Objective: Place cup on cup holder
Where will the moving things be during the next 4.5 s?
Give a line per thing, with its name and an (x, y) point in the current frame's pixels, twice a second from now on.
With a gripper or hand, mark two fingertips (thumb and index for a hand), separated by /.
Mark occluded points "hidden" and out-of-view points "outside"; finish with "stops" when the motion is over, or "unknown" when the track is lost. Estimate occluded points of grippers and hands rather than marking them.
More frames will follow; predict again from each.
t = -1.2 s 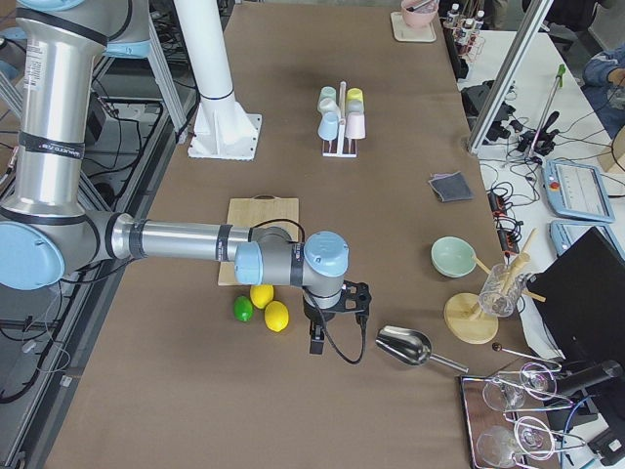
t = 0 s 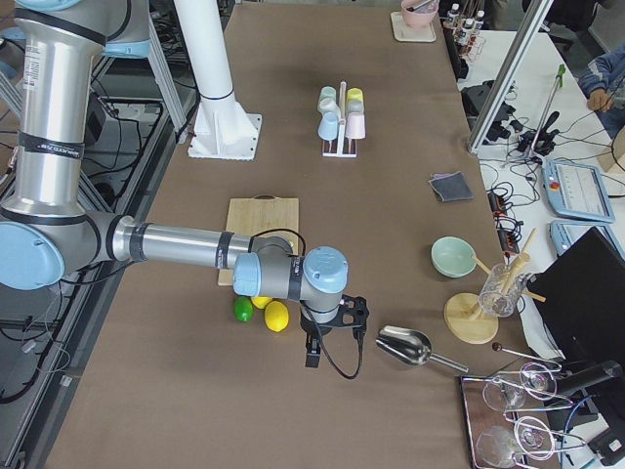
person's hand: (607, 101)/(603, 109) (608, 101)/(604, 110) (608, 101)/(605, 110) (608, 101)/(606, 110) (617, 90)/(615, 98) outside outside outside outside (604, 102)/(602, 110)
robot's right gripper: (315, 326)/(312, 360) (314, 328)/(310, 362) (309, 335)/(306, 371) (308, 341)/(305, 377) (307, 343)/(305, 379) (306, 346)/(303, 382) (308, 344)/(305, 380) stops

